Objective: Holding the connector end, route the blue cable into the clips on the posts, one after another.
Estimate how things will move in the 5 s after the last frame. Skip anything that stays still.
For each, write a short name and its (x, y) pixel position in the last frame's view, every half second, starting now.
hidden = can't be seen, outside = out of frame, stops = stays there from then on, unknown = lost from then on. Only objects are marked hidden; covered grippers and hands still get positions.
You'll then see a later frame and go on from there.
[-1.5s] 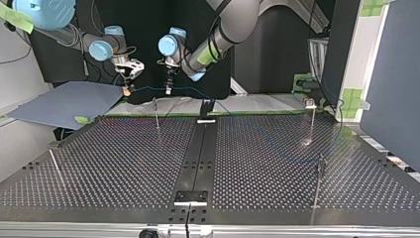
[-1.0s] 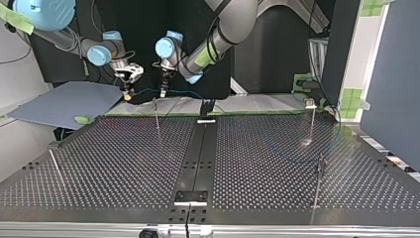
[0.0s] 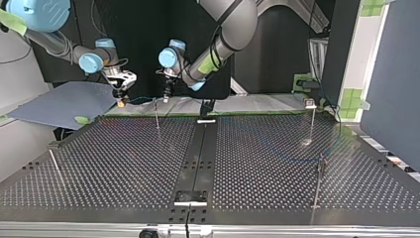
robot's left gripper: (166, 101) (165, 103) (164, 111) (170, 116) (174, 120) (175, 122) (174, 117) (169, 112) (164, 106) (163, 103) (159, 99)
robot's right gripper: (124, 102) (122, 103) (122, 106) (121, 110) stops

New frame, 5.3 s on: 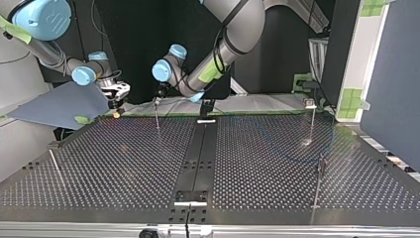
robot's left gripper: (159, 99) (158, 98) (152, 95) (147, 99) (162, 102) (171, 97) (176, 95) (186, 100) (196, 99) (205, 94) (216, 85)
robot's right gripper: (119, 112) (119, 112) (119, 112) (120, 112) (121, 112) (122, 112) (122, 112) (123, 112) (122, 111) (118, 108) (109, 109)

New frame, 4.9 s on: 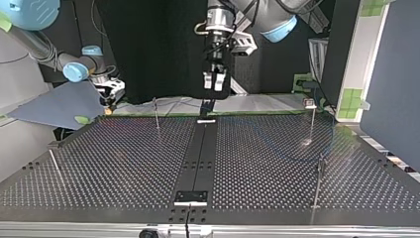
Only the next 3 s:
robot's left gripper: (213, 87) (221, 74) (226, 67) stops
robot's right gripper: (111, 109) (102, 115) (96, 123) stops

